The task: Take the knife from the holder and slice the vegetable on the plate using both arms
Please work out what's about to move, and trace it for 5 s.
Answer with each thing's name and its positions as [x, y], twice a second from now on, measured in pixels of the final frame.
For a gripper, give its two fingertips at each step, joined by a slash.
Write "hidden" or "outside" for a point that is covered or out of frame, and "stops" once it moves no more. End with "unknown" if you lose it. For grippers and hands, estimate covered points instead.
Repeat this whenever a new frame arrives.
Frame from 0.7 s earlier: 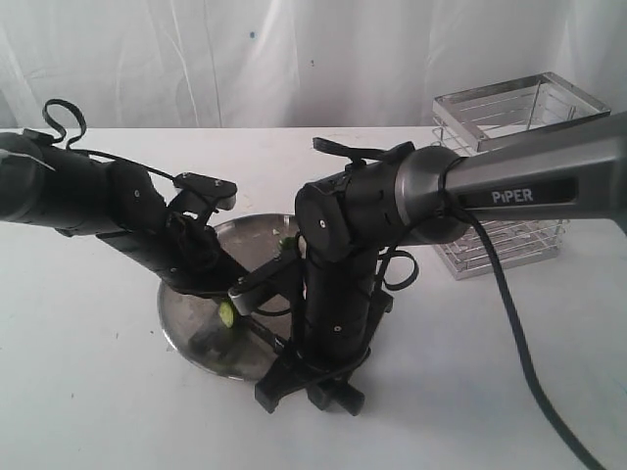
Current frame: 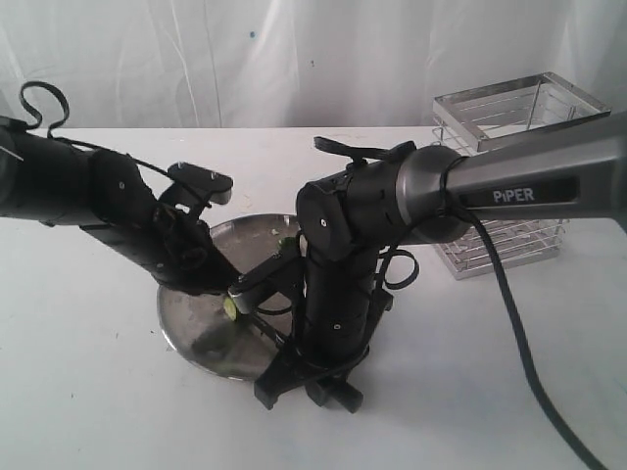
black knife: [271, 334] [269, 332] [266, 331] [268, 319] [278, 285] [287, 251] [286, 244] [270, 276] [266, 282] stops
cucumber end piece: [288, 247] hidden hidden hidden hidden hidden [286, 264] [268, 265] stops
robot's left gripper: [219, 282]/[223, 283] [217, 270]/[221, 271] [217, 267]/[221, 268] [220, 272]/[224, 273] [218, 279]/[222, 280] [175, 247]/[180, 247] [179, 254]/[183, 254] [178, 249]/[182, 249] [65, 196]/[70, 196] [42, 286]/[47, 286] [42, 286]/[47, 286]
robot's right gripper: [314, 404]/[326, 394] [311, 397]/[323, 386] [312, 408]/[325, 397] [303, 386]/[316, 374] [312, 366]/[324, 354] [331, 308]/[344, 300] [298, 300]/[312, 298] [283, 286]/[311, 283] [325, 176]/[325, 176] [380, 232]/[380, 232] [380, 256]/[380, 256]

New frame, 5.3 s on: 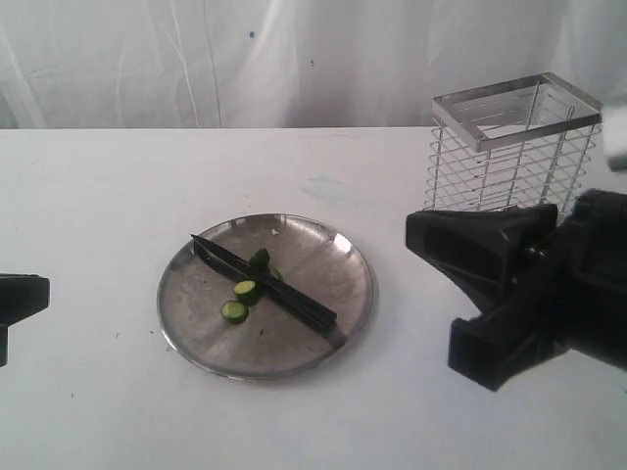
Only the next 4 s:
robot's left gripper: [42, 286]/[47, 286] [42, 286]/[47, 286] [42, 286]/[47, 286] [42, 286]/[47, 286] outside outside stops
robot's right gripper: [406, 246]/[406, 246] [558, 334]/[558, 334] [574, 377]/[574, 377] stops

